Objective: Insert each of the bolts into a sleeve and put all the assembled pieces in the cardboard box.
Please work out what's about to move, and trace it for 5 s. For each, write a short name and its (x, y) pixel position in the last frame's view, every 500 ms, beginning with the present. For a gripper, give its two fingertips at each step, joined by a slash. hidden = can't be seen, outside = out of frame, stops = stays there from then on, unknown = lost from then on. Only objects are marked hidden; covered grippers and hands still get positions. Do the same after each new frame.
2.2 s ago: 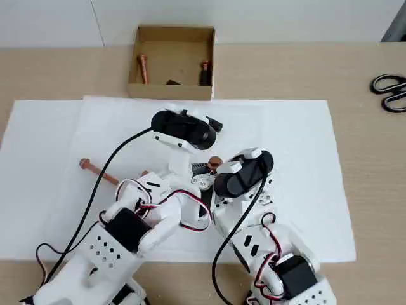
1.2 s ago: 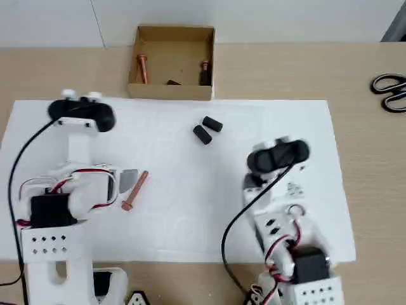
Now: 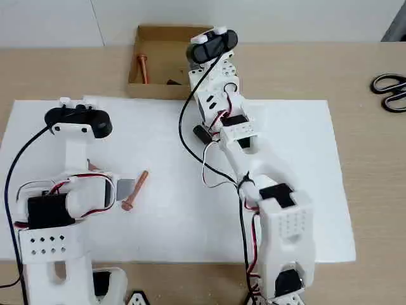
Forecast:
copper bolt: (194, 62) (188, 67) (185, 69) (182, 71) (182, 71) hidden hidden hidden hidden hidden hidden
right gripper: (190, 67)/(202, 63) (183, 72)/(196, 67) (193, 60)/(210, 55) (197, 62)/(219, 56) (188, 108)/(212, 99) (189, 119)/(212, 109) (191, 129)/(213, 120) (192, 136)/(212, 127) (193, 136)/(210, 129) (193, 137)/(208, 131) (202, 143)/(215, 138)

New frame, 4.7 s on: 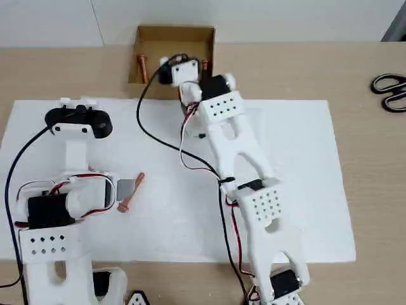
left gripper: (87, 178)/(134, 181) (87, 178)/(134, 181) (87, 178)/(134, 181) (87, 178)/(134, 181) (87, 178)/(134, 181) (87, 178)/(134, 181) (87, 178)/(134, 181) (83, 170)/(132, 171) (69, 160)/(115, 147) (87, 183)/(121, 161) (87, 183)/(116, 160)
right gripper: (193, 137)/(207, 132) (210, 153)/(222, 148) (220, 167)/(233, 162) (222, 171)/(238, 164) (220, 170)/(240, 163) (219, 169)/(235, 162) (219, 167)/(232, 162) (224, 157)/(237, 152) stops

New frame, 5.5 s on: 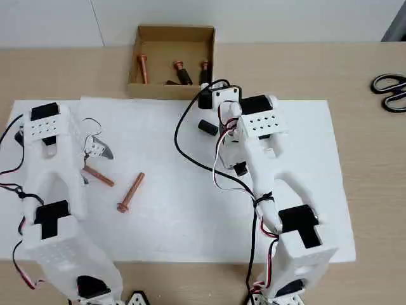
copper bolt: (95, 174) (95, 174) (95, 174) (96, 176) (106, 173) (115, 170) (112, 167) (104, 156) (94, 144) (102, 130) (136, 126)
black sleeve: hidden hidden hidden hidden hidden hidden hidden hidden hidden (246, 146) (234, 161)
left gripper: (87, 184)/(112, 159) (88, 182)/(107, 164) (88, 181)/(101, 169) (87, 176)/(98, 171) (99, 167)/(109, 167) (111, 160)/(122, 162) (107, 155)/(119, 156) (99, 142)/(112, 143) (88, 127)/(101, 127) (94, 116)/(108, 115) (124, 112)/(138, 110)
right gripper: (224, 159)/(237, 154) (224, 159)/(237, 154) (224, 159)/(237, 154) (224, 159)/(237, 154) (224, 160)/(238, 155) (225, 161)/(238, 156) (225, 158)/(238, 154) (226, 153)/(240, 149) (228, 143)/(242, 139) (236, 149)/(252, 142) (227, 163)/(241, 156)

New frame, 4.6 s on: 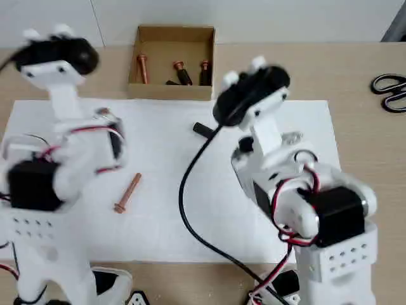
copper bolt: (105, 127) (143, 126) (188, 136) (210, 141) (206, 150) (205, 152) (205, 153) (206, 157) (206, 163) (210, 173) (211, 177)
black sleeve: (246, 146) (231, 164) (222, 173) (223, 173) (220, 176) (218, 177) (217, 178) (216, 178) (215, 179) stops
left gripper: (97, 114)/(111, 113) (131, 112)/(144, 109) (176, 119)/(190, 118) (202, 125)/(216, 126) (195, 137)/(210, 138) (194, 138)/(210, 140) (194, 139)/(209, 141) (194, 144)/(210, 146) (195, 152)/(210, 155) (200, 167)/(214, 171) (195, 171)/(216, 187)
right gripper: (238, 151)/(254, 144) (224, 166)/(238, 159) (214, 174)/(229, 167) (214, 175)/(230, 168) (212, 179)/(226, 170) (210, 181)/(224, 172) (208, 182)/(222, 173) stops

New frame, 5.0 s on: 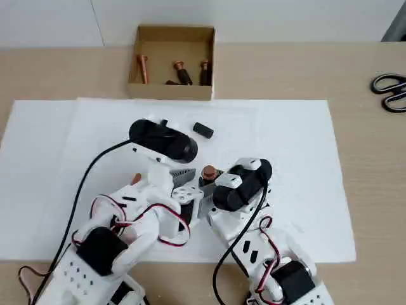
copper bolt: (211, 177) hidden hidden hidden hidden hidden hidden hidden (195, 71) stops
black sleeve: (213, 182) (214, 134) (215, 86) (216, 57) hidden hidden hidden (195, 79) stops
left gripper: (195, 171)/(216, 187) (141, 176)/(167, 179) (86, 180)/(119, 170) (54, 183)/(90, 165) stops
right gripper: (207, 184)/(221, 175) (208, 137)/(221, 129) (208, 90)/(222, 83) (203, 63)/(217, 58) (190, 68)/(203, 63) (177, 73)/(189, 68) (174, 71)/(190, 64) (183, 57)/(203, 49) (199, 51)/(221, 44) (211, 105)/(235, 102) (229, 132)/(253, 129)

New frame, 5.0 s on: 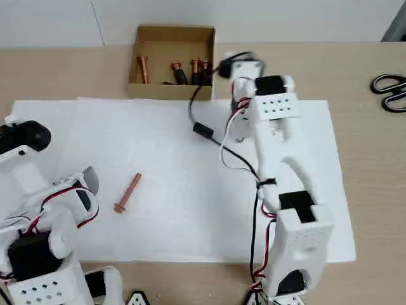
right gripper: (229, 132)/(253, 129) (217, 132)/(240, 128) (204, 133)/(226, 126) (196, 133)/(216, 125) (204, 133)/(222, 127) (212, 132)/(228, 128) (219, 134)/(233, 132) (222, 149)/(236, 146) (225, 163)/(239, 159) (224, 163)/(237, 159) (224, 156)/(237, 151)

